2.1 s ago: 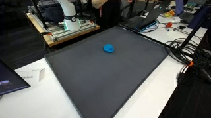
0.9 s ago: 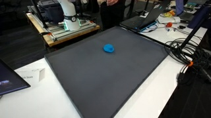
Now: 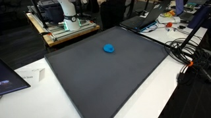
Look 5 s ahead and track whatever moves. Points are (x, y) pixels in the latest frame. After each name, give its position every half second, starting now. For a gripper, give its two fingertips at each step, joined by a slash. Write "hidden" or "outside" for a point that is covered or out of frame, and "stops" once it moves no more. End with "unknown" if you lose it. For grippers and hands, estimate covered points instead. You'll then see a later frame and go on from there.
thin pointed stick tool: hidden hidden hidden hidden hidden hidden (116, 20) (120, 27) (120, 29) (120, 36) (119, 40)
gripper: outside outside outside outside outside (115, 4)/(116, 3) (119, 17)/(120, 17) (123, 25)/(124, 26) (124, 25)/(124, 25) (122, 34)/(123, 34) (123, 39)/(123, 39)

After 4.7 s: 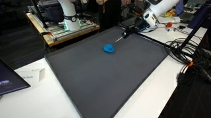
thin pointed stick tool: (120, 39) (119, 40) (119, 41) (120, 43) (122, 45) (124, 47) (125, 50) (125, 51) (123, 52) (120, 53) (117, 54)
gripper: (123, 37)/(123, 37) (122, 40)/(123, 40) (121, 39)/(122, 39) (124, 40)/(124, 40) (126, 42)/(127, 42) (127, 44)/(128, 44) (128, 47)/(129, 48) (128, 48)/(129, 48) (125, 50)/(126, 50) (122, 52)/(123, 52) (118, 53)/(119, 53)

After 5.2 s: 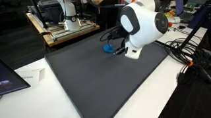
thin pointed stick tool: (115, 54) (110, 54) hidden (108, 51) (107, 51) (105, 50) (104, 50) (103, 49) (101, 49) (99, 47) (98, 47)
gripper: (116, 53)/(117, 52) (112, 52)/(113, 51) (110, 53)/(111, 52) (107, 52)/(109, 51) (104, 50)/(106, 49) (102, 48)/(104, 48) (102, 47)/(104, 47) (101, 46)/(102, 46) (98, 46)/(100, 45) (96, 44)/(98, 44) (98, 42)/(100, 42)

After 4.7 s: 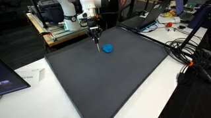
thin pointed stick tool: (98, 47) (98, 47) (98, 46) (95, 46) (94, 44) (93, 42) (94, 39) (96, 36) (98, 35) (100, 35) (102, 35)
gripper: (97, 43)/(98, 43) (98, 42)/(100, 42) (96, 43)/(98, 42) (94, 42)/(96, 42) (93, 40)/(94, 40) (92, 39)/(93, 38) (93, 35)/(94, 34) (94, 32)/(95, 32) (97, 30)/(98, 29) (97, 30)/(98, 30) (101, 31)/(101, 31)

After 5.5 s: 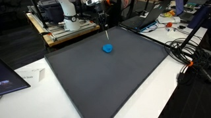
thin pointed stick tool: (107, 34) (109, 37) (107, 36) (107, 34) (107, 35) (108, 37) (108, 40) (108, 42) (108, 44) (108, 46) (108, 48)
gripper: (105, 30)/(106, 30) (107, 33)/(108, 33) (106, 31)/(106, 31) (106, 29)/(107, 29) (106, 30)/(107, 30) (106, 32)/(107, 33) (108, 35)/(108, 36) (107, 38)/(108, 39) (108, 40)/(108, 41) (107, 43)/(108, 43) (107, 45)/(108, 46)

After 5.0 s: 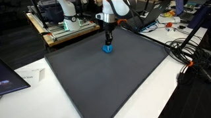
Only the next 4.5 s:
blue clay lump: (107, 49) (107, 49) (107, 48) (107, 46) (106, 44) (107, 47) stops
thin pointed stick tool: (108, 48) (108, 48) (108, 46) (107, 43) (106, 39) (106, 37) (103, 36) (100, 39) (98, 43) (98, 45)
gripper: (107, 45)/(108, 46) (108, 45)/(108, 46) (107, 44)/(108, 45) (106, 40)/(106, 40) (105, 35)/(105, 36) (105, 32)/(105, 33) (102, 32)/(103, 32) (98, 34)/(98, 35) (97, 39)/(97, 40) (95, 42)/(95, 43)

